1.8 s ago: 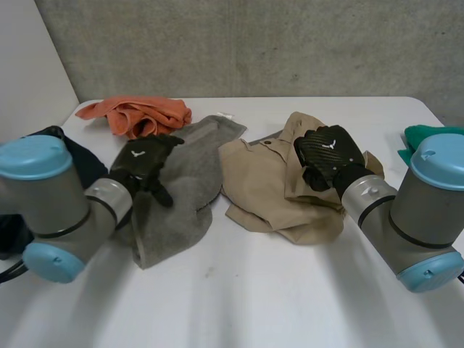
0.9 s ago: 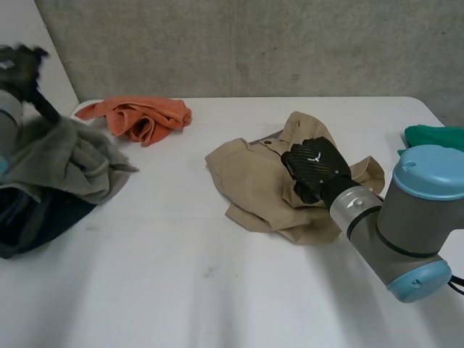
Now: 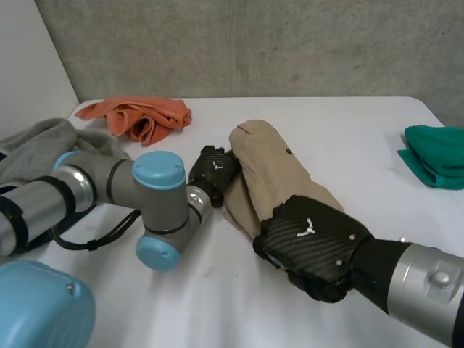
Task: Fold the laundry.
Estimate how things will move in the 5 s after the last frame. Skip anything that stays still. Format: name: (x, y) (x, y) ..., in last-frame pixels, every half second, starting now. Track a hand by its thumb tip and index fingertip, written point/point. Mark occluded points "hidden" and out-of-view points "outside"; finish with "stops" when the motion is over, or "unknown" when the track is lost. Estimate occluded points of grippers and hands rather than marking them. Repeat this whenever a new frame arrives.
khaki shorts: (274, 196) (258, 200) (241, 204) (225, 209) (223, 205) (222, 201) (221, 198) (221, 202) (221, 206) (222, 207) (226, 195)
left robot hand: (226, 196)/(239, 163) (209, 224)/(228, 178) (191, 252)/(216, 192) (174, 280)/(204, 207) (169, 213)/(184, 140) (163, 146)/(164, 73) (158, 105)/(148, 34) (156, 167)/(155, 109) (153, 229)/(161, 183) (149, 275)/(164, 239) (141, 253)/(154, 217)
right robot hand: (289, 276)/(261, 252) (301, 272)/(267, 242) (313, 268)/(272, 231) (326, 264)/(278, 220) (312, 210)/(276, 157) (298, 155)/(275, 94) (289, 120)/(276, 55) (301, 160)/(288, 113) (312, 200)/(300, 172) (323, 229)/(310, 216) (329, 215)/(316, 200)

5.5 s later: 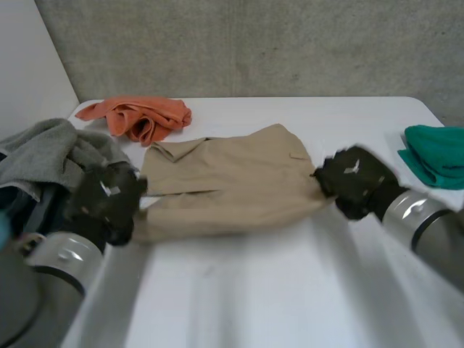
khaki shorts: (231, 184) (236, 119) (242, 53) (245, 102) (248, 180) (250, 257) (250, 257) (250, 257) (250, 254) (250, 250) (250, 244)
left robot hand: (132, 231)/(144, 196) (131, 132)/(141, 108) (131, 34)/(138, 21) (144, 75)/(162, 50) (161, 150)/(193, 107) (178, 225)/(223, 165) (201, 207)/(233, 168) (212, 192)/(235, 170) (183, 189)/(204, 166) (165, 208)/(185, 182) (165, 262)/(184, 229)
right robot hand: (336, 201)/(321, 185) (336, 130)/(325, 111) (336, 59)/(328, 37) (346, 119)/(331, 97) (358, 212)/(334, 192) (370, 304)/(337, 286) (365, 306)/(333, 287) (360, 307)/(329, 287) (357, 305)/(328, 283) (354, 296)/(328, 275) (351, 276)/(331, 258)

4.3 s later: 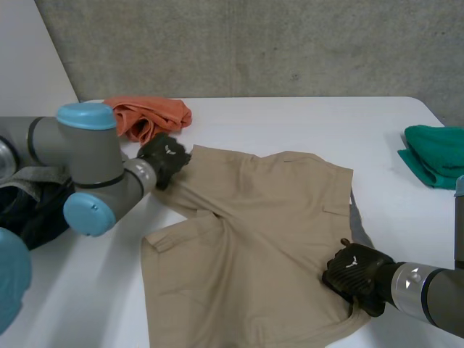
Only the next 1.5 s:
khaki shorts: (250, 252) (250, 246) (250, 240) (250, 236)
left robot hand: (165, 186)/(185, 164) (165, 240)/(184, 210) (164, 294)/(183, 257) (164, 337)/(183, 294)
right robot hand: (355, 304)/(327, 281) (352, 284)/(330, 265) (349, 264)/(332, 249) (346, 248)/(334, 236)

